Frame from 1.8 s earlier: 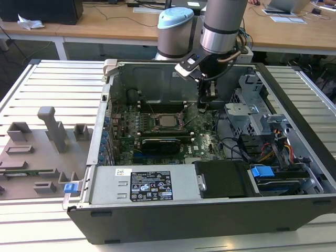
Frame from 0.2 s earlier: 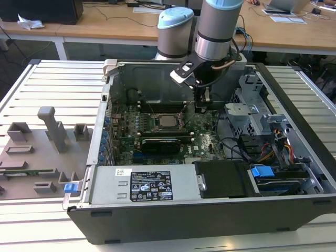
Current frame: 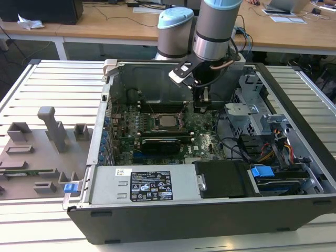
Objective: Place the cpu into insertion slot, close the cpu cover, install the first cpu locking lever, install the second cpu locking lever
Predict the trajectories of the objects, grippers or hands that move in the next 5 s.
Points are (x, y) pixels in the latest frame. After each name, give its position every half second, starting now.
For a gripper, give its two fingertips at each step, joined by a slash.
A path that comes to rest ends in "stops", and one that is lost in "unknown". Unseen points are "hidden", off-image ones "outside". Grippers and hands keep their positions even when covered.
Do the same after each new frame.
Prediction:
metal CPU socket cover: (187, 113) (186, 113) (184, 112) (183, 112) (183, 112) (182, 112) (181, 112) (180, 112) (175, 115) (170, 118) (168, 120)
gripper: (195, 112)/(195, 112) (193, 112)/(193, 112) (191, 112)/(191, 112) (191, 112)/(190, 112) (190, 112)/(190, 112) (189, 112)/(189, 112) (188, 112)/(188, 112) (187, 113)/(187, 112) (186, 113)/(186, 112) stops

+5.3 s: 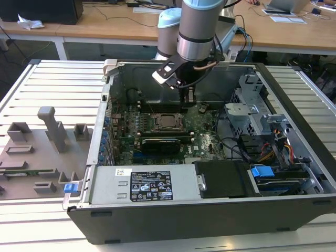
gripper: (183, 113)/(183, 113) (181, 113)/(181, 113) (180, 113)/(180, 113) (179, 113)/(179, 113) (177, 113)/(177, 113) (175, 113)/(175, 113) (174, 113)/(174, 113) (173, 113)/(173, 113) (171, 113)/(171, 113) (170, 113)/(170, 113) (169, 114)/(169, 114)

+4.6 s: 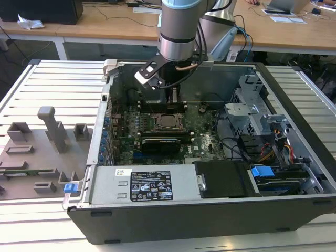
gripper: (169, 113)/(169, 113) (169, 115)/(169, 114) (169, 115)/(168, 115) (168, 116)/(168, 116) (167, 118)/(167, 117) (165, 118)/(165, 118) (162, 119)/(162, 119) (159, 120)/(159, 120) stops

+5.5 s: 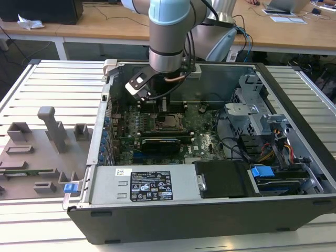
gripper: (162, 120)/(162, 120) (165, 118)/(165, 118) (166, 116)/(166, 115) (166, 113)/(166, 113) (166, 111)/(166, 111) (166, 109)/(166, 109) (167, 106)/(167, 106) (167, 104)/(167, 104) (167, 103)/(167, 103) (167, 102)/(167, 101) (167, 100)/(167, 100)

